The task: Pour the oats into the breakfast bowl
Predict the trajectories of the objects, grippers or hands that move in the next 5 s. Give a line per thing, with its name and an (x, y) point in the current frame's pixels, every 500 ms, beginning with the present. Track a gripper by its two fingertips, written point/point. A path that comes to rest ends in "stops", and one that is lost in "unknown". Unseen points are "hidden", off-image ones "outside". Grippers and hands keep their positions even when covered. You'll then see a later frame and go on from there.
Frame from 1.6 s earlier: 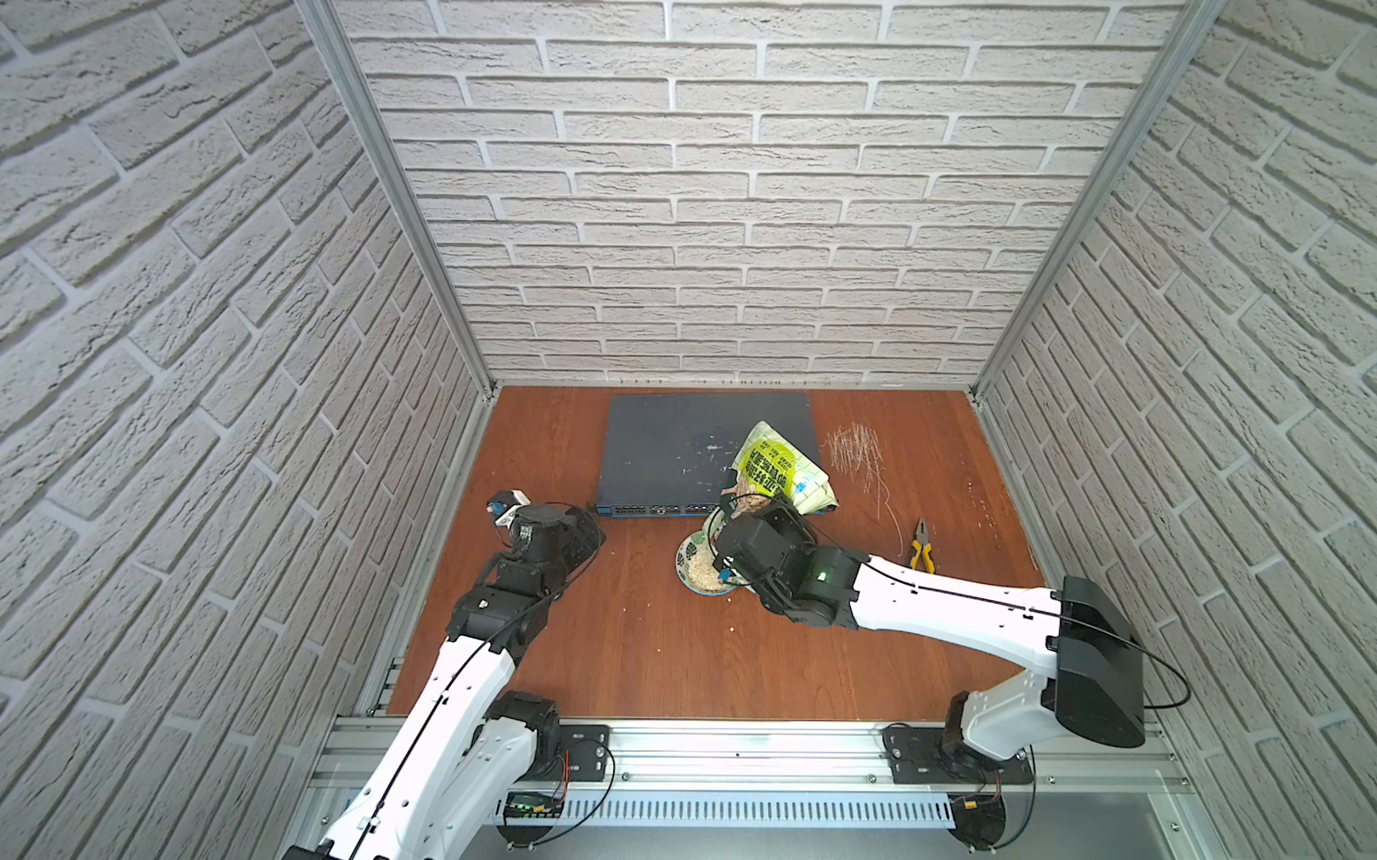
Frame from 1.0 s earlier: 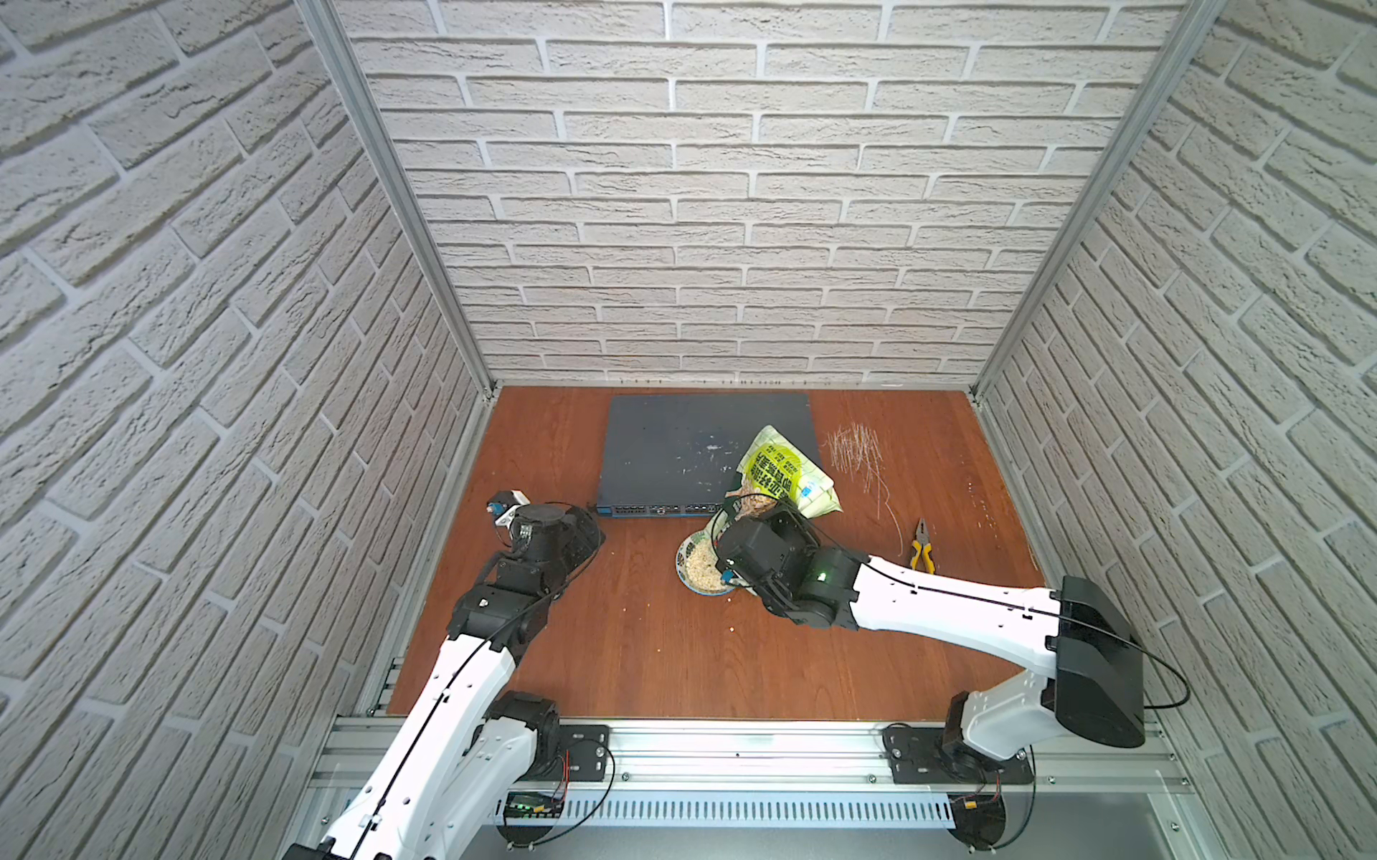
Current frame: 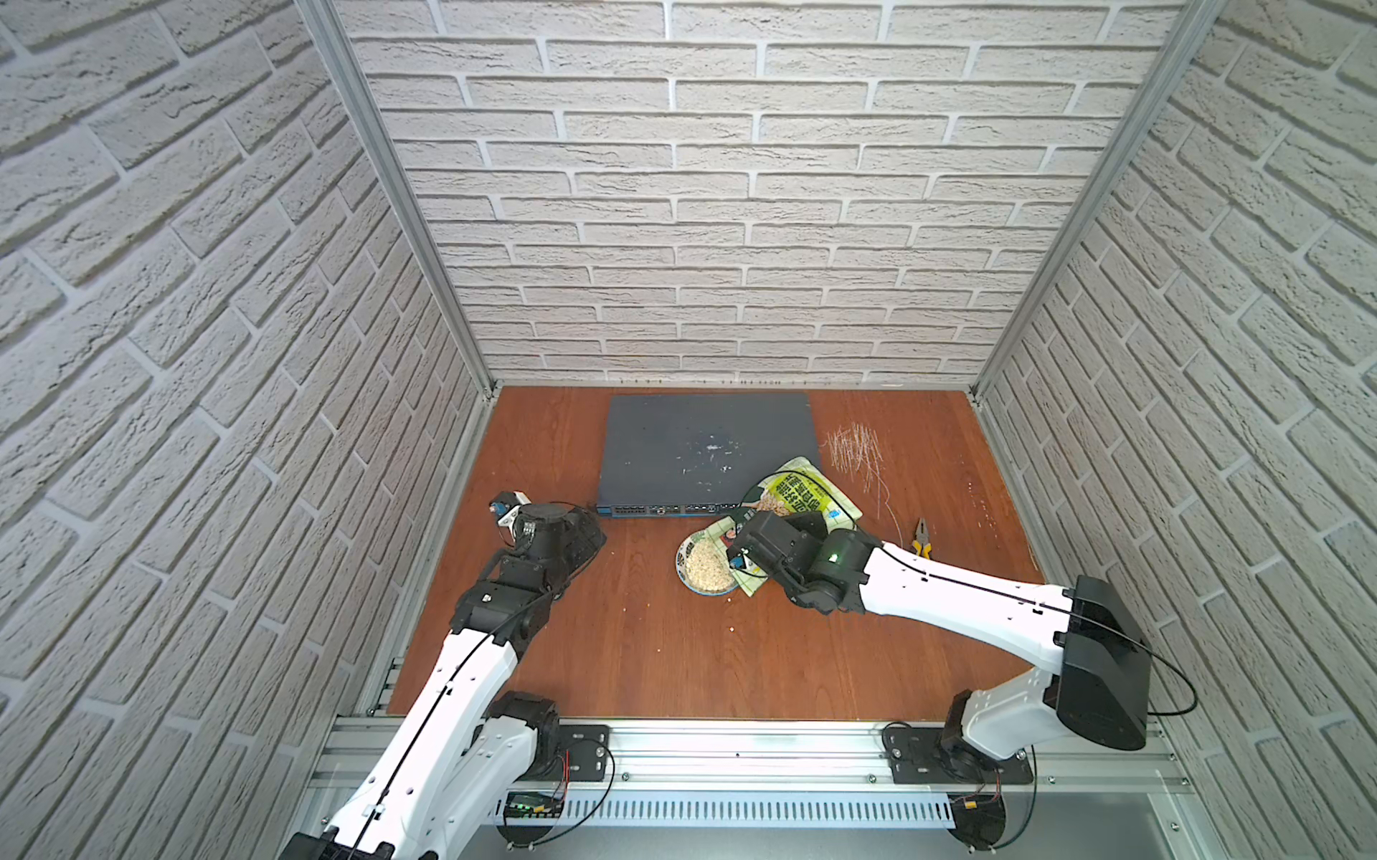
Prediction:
yellow-green oat bag: (783, 525) (792, 532) (797, 536) (773, 527) (770, 530) (775, 536) (794, 549) (836, 595) (835, 596) (801, 578) (776, 588)
patterned breakfast bowl with oats: (712, 561) (712, 561) (712, 561) (709, 563) (707, 564) (706, 565) (706, 565) (706, 565) (704, 567) (702, 568) (681, 564)
robot's left gripper: (552, 555)/(590, 519) (553, 554)/(591, 519) (553, 540)/(594, 507) (555, 527)/(597, 498) (554, 520)/(600, 494) (557, 504)/(605, 483) (611, 464)/(658, 469) (737, 481)/(755, 530) (784, 523)/(786, 571) (761, 561)/(761, 562) (744, 560)/(745, 561)
robot's right gripper: (807, 525)/(805, 517) (824, 538)/(825, 530) (828, 547)/(833, 541) (787, 543)/(790, 539) (774, 551)/(783, 537) (790, 538)/(810, 511) (826, 534)/(827, 533) (863, 562)/(863, 561) (858, 567)/(858, 566) (848, 550)/(849, 550) (829, 559)/(833, 545)

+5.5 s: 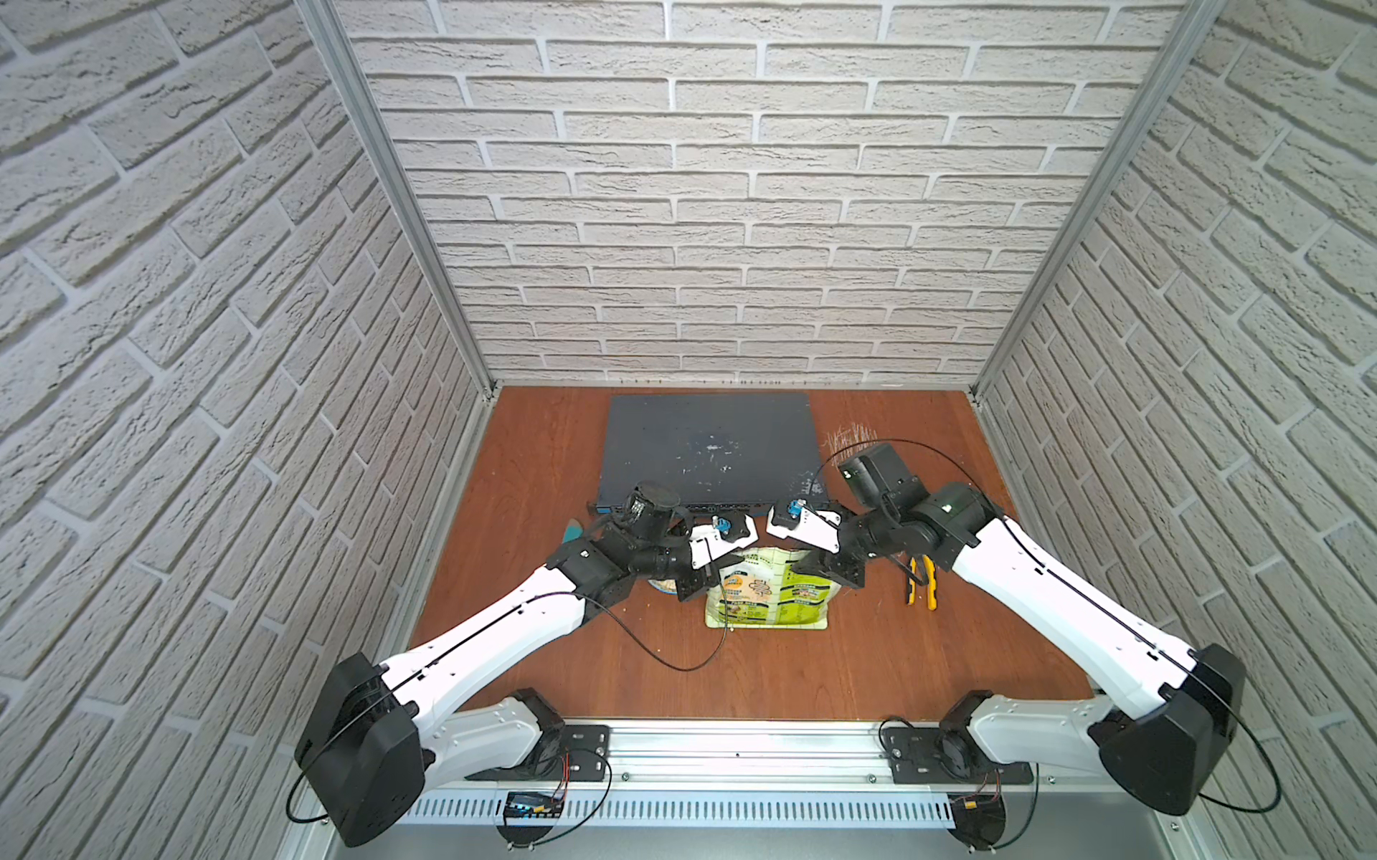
robot's right gripper: (794, 569)/(796, 552) (781, 570)/(781, 558) (785, 561)/(785, 560) (806, 559)/(807, 547) (825, 559)/(827, 543) (827, 558)/(827, 557) (828, 557)/(828, 556) (814, 570)/(816, 550) (767, 565)/(767, 564) (760, 559)/(760, 559) (787, 558)/(787, 546)

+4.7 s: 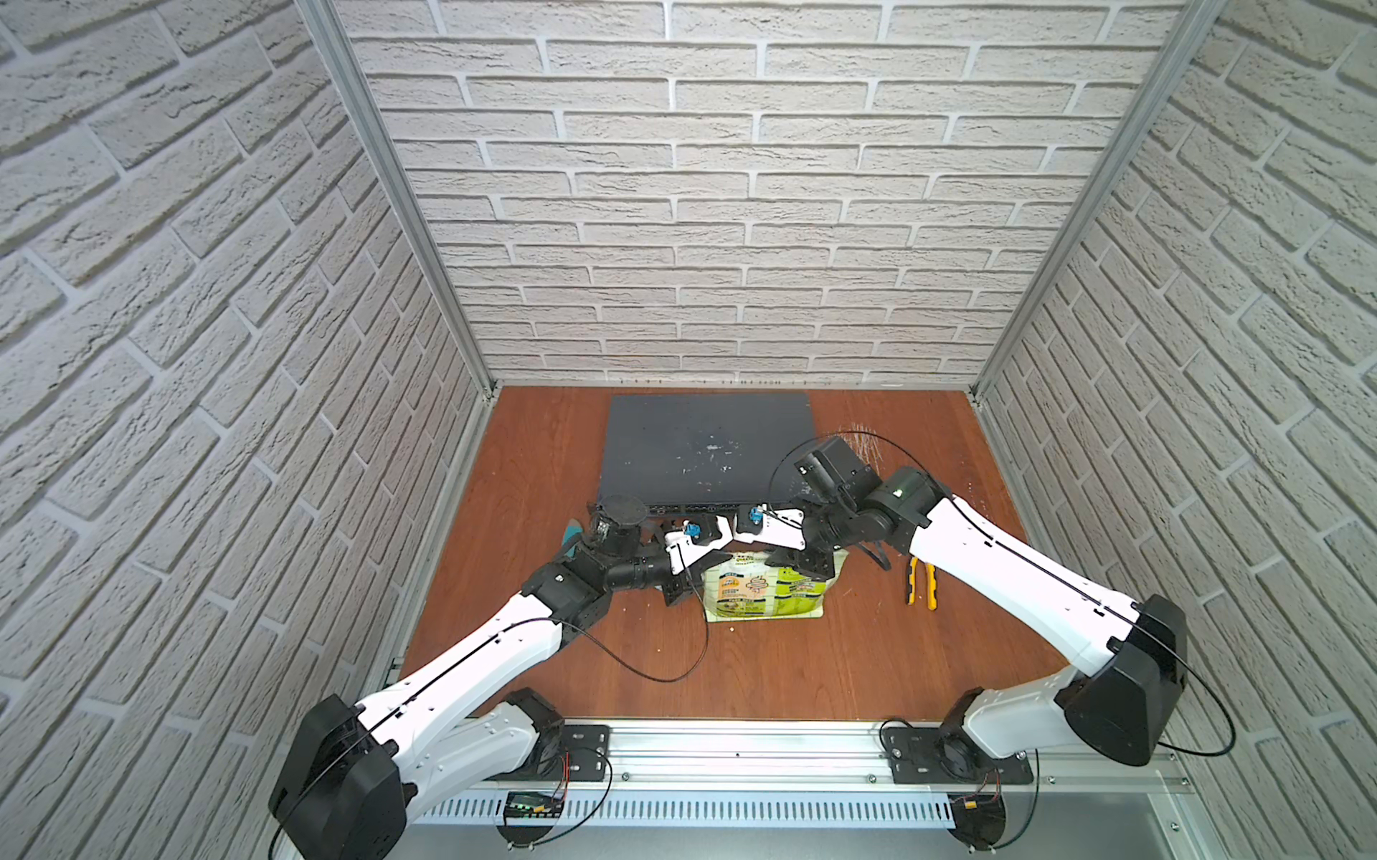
robot's left gripper: (733, 556)/(733, 557) (731, 554)/(732, 555) (731, 554)/(731, 554) (739, 554)/(739, 555) (729, 551)/(731, 557) (725, 556)/(725, 557) (725, 556)/(725, 557) (725, 555)/(725, 556) (724, 554)/(724, 554) (715, 542)/(724, 564) (706, 545)/(717, 569)
robot's right gripper: (770, 562)/(770, 549) (795, 550)/(795, 549) (816, 553)/(817, 547) (820, 558)/(820, 552) (774, 572)/(774, 548) (750, 560)/(750, 555) (752, 557)/(752, 551) (792, 553)/(793, 548) (820, 551)/(820, 548) (784, 568)/(785, 539) (760, 568)/(760, 554)

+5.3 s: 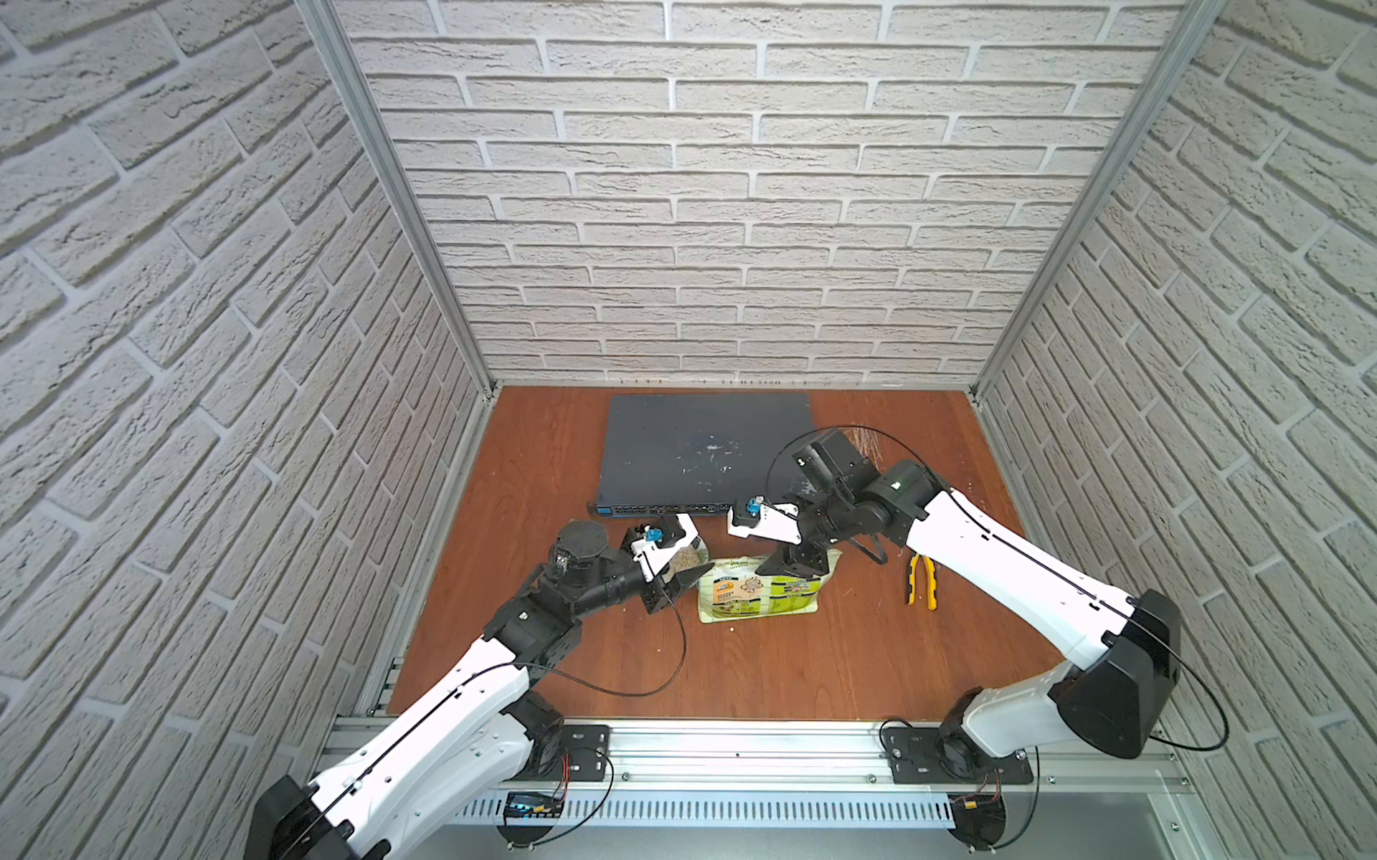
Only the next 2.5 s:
robot's left gripper: (697, 535)/(714, 566) (590, 480)/(648, 502) (483, 505)/(538, 482) (494, 513)/(549, 495) (537, 511)/(586, 505) (534, 508)/(583, 502)
robot's right gripper: (760, 571)/(758, 541) (826, 478)/(851, 449) (886, 505)/(935, 506) (878, 510)/(926, 512) (879, 496)/(927, 498) (879, 496)/(927, 498)

